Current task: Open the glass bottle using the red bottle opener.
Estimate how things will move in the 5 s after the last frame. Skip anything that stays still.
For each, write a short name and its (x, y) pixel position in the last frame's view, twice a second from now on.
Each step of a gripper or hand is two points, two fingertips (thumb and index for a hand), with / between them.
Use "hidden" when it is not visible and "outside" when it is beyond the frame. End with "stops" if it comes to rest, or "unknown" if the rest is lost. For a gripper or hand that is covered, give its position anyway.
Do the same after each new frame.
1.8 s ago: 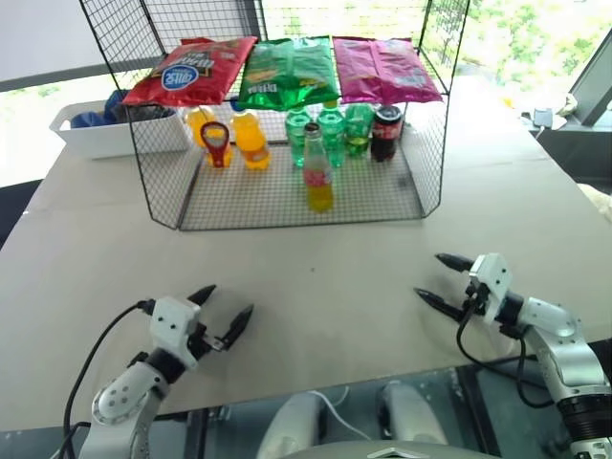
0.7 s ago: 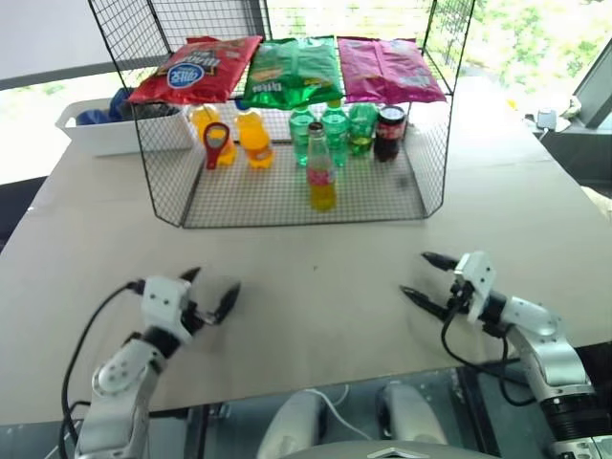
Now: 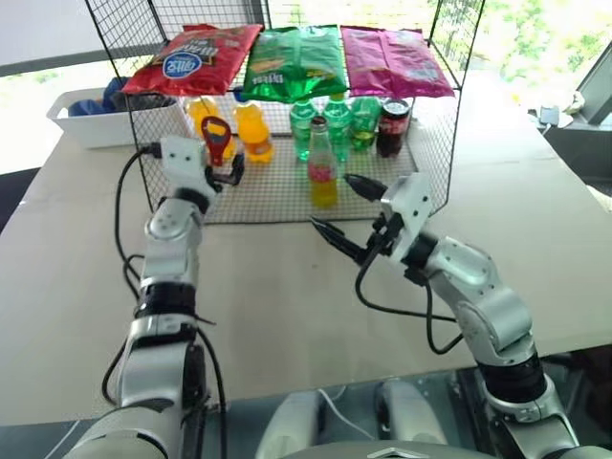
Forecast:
red bottle opener: (216, 139) (216, 142) (233, 157) (250, 173) (274, 198) (314, 242) (323, 251) (327, 256) (325, 252) (376, 223) (411, 198)
left gripper: (199, 151)/(241, 153) (209, 137)/(241, 141) (237, 155)/(259, 157) (264, 174)/(277, 173) (297, 202)/(303, 200) (337, 251)/(343, 252) (346, 261)/(353, 264) (353, 268)/(359, 272) (352, 262)/(355, 269) (313, 212)/(332, 230) (291, 163)/(324, 189)
right gripper: (309, 218)/(343, 176) (307, 220)/(342, 179) (314, 230)/(347, 192) (321, 240)/(351, 206) (324, 265)/(350, 233) (319, 321)/(332, 284) (316, 312)/(326, 288) (318, 301)/(321, 293) (314, 292)/(317, 286) (362, 255)/(367, 251) (396, 225)/(402, 222)

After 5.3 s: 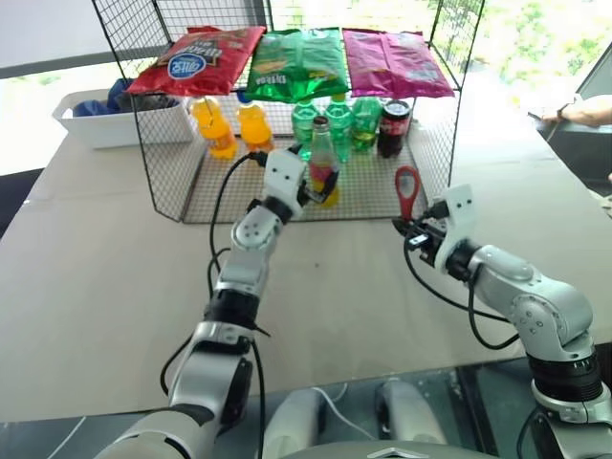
red bottle opener: (407, 194) (410, 190) (411, 187) (412, 176) (409, 169) (406, 170) (403, 173) (393, 172) (379, 170) (347, 170) (318, 181)
glass bottle of orange drink: (323, 166) (323, 167) (321, 169) (304, 189) (296, 224) stops
metal bottle cap: (320, 120) (319, 123) (317, 127) (299, 149) (289, 184) (293, 182) (293, 181) (291, 184) (290, 187) stops
left gripper: (301, 144)/(338, 169) (308, 152)/(342, 169) (311, 159)/(343, 169) (296, 181)/(332, 189) (288, 210)/(330, 224) (286, 197)/(335, 218) (286, 184)/(336, 203) (289, 180)/(333, 197) (295, 179)/(327, 193) (300, 178)/(325, 191) (300, 180)/(326, 193)
right gripper: (392, 221)/(398, 217) (395, 217)/(401, 213) (397, 214)/(403, 210) (396, 203)/(403, 200) (391, 196)/(398, 192) (390, 197)/(396, 194) (387, 199)/(394, 196) (380, 199)/(387, 195) (370, 196)/(376, 193) (348, 190)/(353, 186) (327, 183)/(330, 176)
human hand: (547, 120)/(541, 117) (574, 146)/(571, 138) (590, 186)/(586, 180) (585, 190)/(580, 184) (571, 156)/(568, 147) outside outside outside outside outside outside

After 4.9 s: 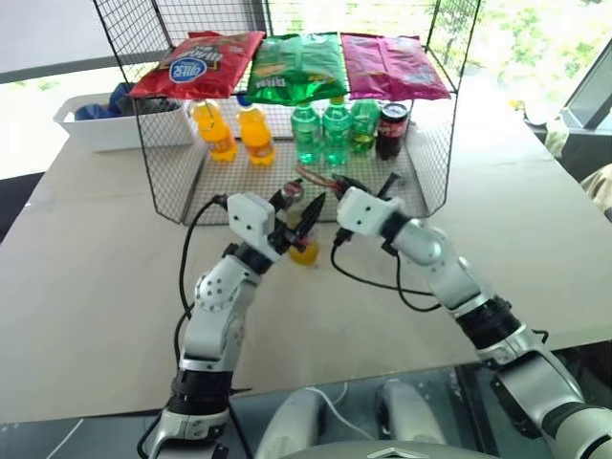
red bottle opener: (320, 179) (308, 189) (308, 189) (313, 175) (309, 183) (306, 193) (298, 172) (303, 149) (318, 149) (332, 149) (355, 177)
left gripper: (301, 179)/(326, 192) (297, 183)/(328, 195) (297, 183)/(328, 196) (297, 182)/(328, 195) (297, 182)/(327, 196) (295, 185)/(326, 199) (297, 183)/(327, 196) (301, 181)/(325, 194) (291, 203)/(333, 218) (284, 212)/(332, 228) (275, 220)/(318, 240)
right gripper: (330, 182)/(333, 175) (318, 186)/(320, 182) (316, 177)/(320, 172) (322, 153)/(326, 148) (318, 170)/(322, 165) (312, 187)/(317, 182) (307, 147)/(311, 142) (314, 128)/(318, 122) (331, 144)/(336, 138) (342, 155)/(347, 148) (354, 194)/(360, 189)

